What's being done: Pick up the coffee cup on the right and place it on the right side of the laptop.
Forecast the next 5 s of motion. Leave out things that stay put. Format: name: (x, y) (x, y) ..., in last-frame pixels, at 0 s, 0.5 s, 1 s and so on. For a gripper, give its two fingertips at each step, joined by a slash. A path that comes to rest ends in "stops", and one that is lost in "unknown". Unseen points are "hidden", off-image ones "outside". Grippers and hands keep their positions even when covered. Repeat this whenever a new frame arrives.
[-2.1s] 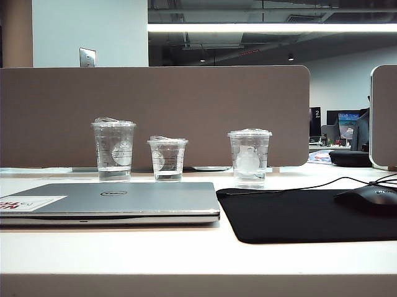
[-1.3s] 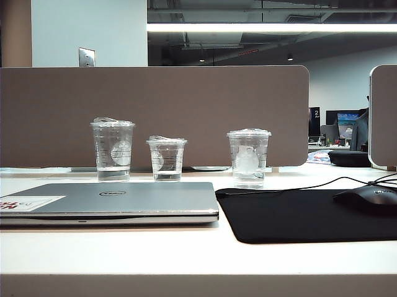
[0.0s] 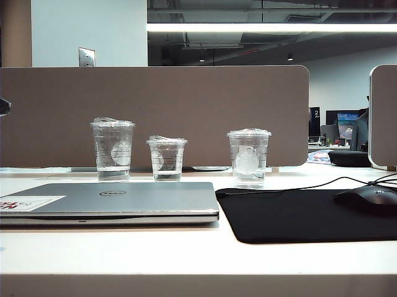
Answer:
clear lidded plastic coffee cup: (249, 158) (249, 158) (249, 158) (249, 158) (247, 157) (246, 157) (245, 157) (243, 152) (243, 138) (251, 111) (272, 126)
robot's right gripper: outside (311, 115)/(345, 126) (268, 150)/(295, 153) (243, 165)/(269, 165) (236, 172)/(262, 171) (232, 172)/(257, 170) (233, 171)/(256, 170) (233, 169)/(251, 168) (231, 147)/(249, 147) (237, 123)/(256, 125) (261, 132)/(283, 134)

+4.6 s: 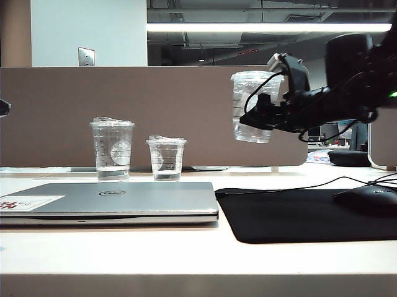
clear lidded plastic coffee cup: (255, 106) (276, 132) (283, 147) (283, 157) (283, 165) (288, 165) (299, 166) (307, 167) (278, 163) (258, 163) (254, 163)
robot's right gripper: (242, 120)/(262, 122) (266, 146)/(288, 148) (267, 163)/(291, 165) (269, 178)/(293, 179) (263, 179)/(295, 181) (271, 164)/(306, 166) (294, 159)/(333, 165) (291, 163)/(330, 169) (265, 171)/(301, 176) (236, 162)/(270, 168) (239, 175)/(274, 180)

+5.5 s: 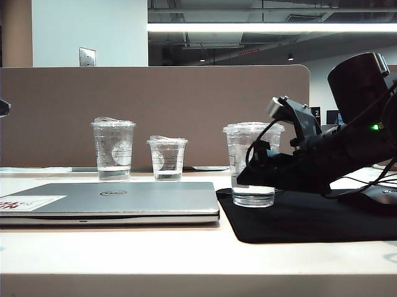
robot's right gripper: (240, 180)/(275, 185) (242, 180)/(279, 186) (254, 183)/(292, 186) (293, 162)/(322, 167) (326, 56)/(327, 56) outside outside outside outside outside outside

